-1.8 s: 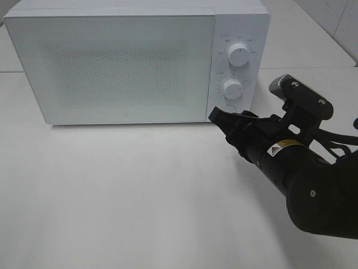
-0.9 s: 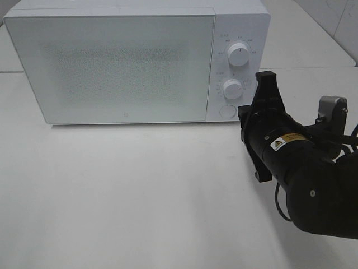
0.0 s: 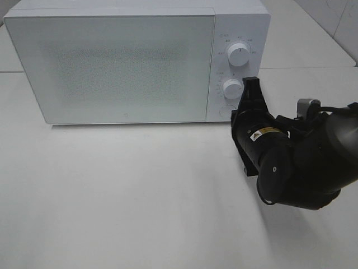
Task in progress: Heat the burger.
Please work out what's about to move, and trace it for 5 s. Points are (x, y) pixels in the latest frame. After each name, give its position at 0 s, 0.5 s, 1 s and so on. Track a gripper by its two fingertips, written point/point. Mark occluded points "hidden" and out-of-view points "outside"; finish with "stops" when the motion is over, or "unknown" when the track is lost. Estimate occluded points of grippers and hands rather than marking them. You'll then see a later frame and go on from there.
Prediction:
white microwave door: (117, 69) (117, 69) (117, 69) (117, 69) (117, 69) (117, 71) (107, 81) (83, 105) (72, 116) stops
right gripper: (239, 119)/(239, 123) (235, 117)/(235, 120) (233, 115)/(233, 119) (230, 113)/(230, 117) (228, 110)/(228, 114) (226, 109)/(226, 113) (226, 109)/(226, 112) (226, 109)/(226, 112) (227, 107)/(227, 111) (225, 117)/(226, 120) (222, 134)/(223, 137)

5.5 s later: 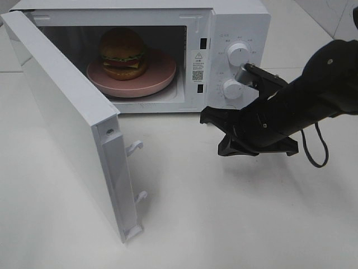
right gripper: (219, 151)/(221, 154) (238, 156)/(241, 158) (242, 155)/(245, 157) (242, 153)/(245, 155) (229, 146)/(232, 147) (202, 134)/(206, 135) (173, 121)/(176, 122) (152, 113)/(157, 115) (147, 106)/(152, 111) (148, 98)/(153, 108) (149, 87)/(152, 104)

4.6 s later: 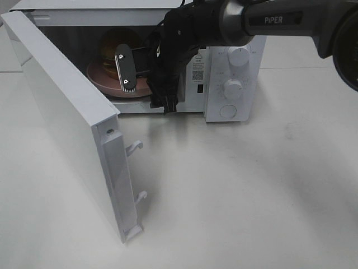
pink plate: (131, 73) (131, 73) (140, 72) (134, 81) (129, 82) (126, 85) (137, 95) (151, 107) (161, 108) (182, 112) (228, 127)
burger: (123, 54) (123, 54) (135, 52) (129, 57) (121, 58) (117, 61) (127, 74) (141, 81) (153, 77) (172, 80) (213, 91)
right gripper: (149, 96)/(153, 107) (149, 85)/(152, 104) (148, 89)/(150, 98) (148, 96)/(150, 105) (149, 94)/(152, 101) (153, 94)/(155, 100) (166, 104)/(168, 110) (185, 117)/(186, 122) (197, 121)/(199, 127) (223, 133)/(224, 139) (262, 159)/(267, 168)

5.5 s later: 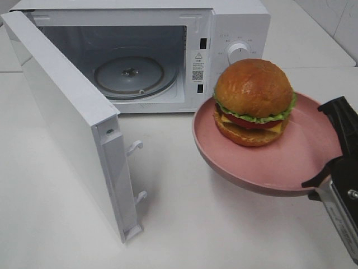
pink plate: (273, 142) (327, 142) (355, 143) (357, 141) hidden hidden hidden hidden (357, 199) stops
burger: (253, 102) (314, 103) (350, 107) (357, 105) hidden hidden hidden hidden hidden hidden hidden
right gripper: (302, 185)/(309, 196) (340, 186)/(344, 199) (357, 189)/(357, 202) outside (357, 208)/(357, 219) (357, 215)/(357, 223) (355, 215)/(352, 224) (352, 214)/(345, 224) (348, 213)/(337, 224) (346, 180)/(323, 187) (348, 183)/(332, 189)

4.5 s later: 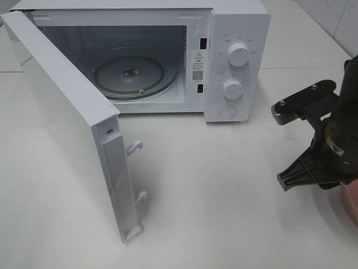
right gripper: (346, 180)/(323, 187) (348, 183)/(332, 189) outside outside outside outside outside outside outside outside outside

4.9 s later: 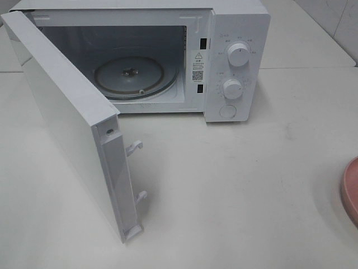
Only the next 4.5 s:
white microwave door: (71, 116) (71, 116) (71, 116) (71, 116) (71, 116) (75, 114) (96, 104) (111, 91) (115, 81) (117, 72)
left gripper: outside outside outside outside outside (44, 102)/(48, 106) (76, 98)/(79, 102) (120, 94)/(124, 96) (151, 76)/(155, 78) (174, 62)/(178, 64)

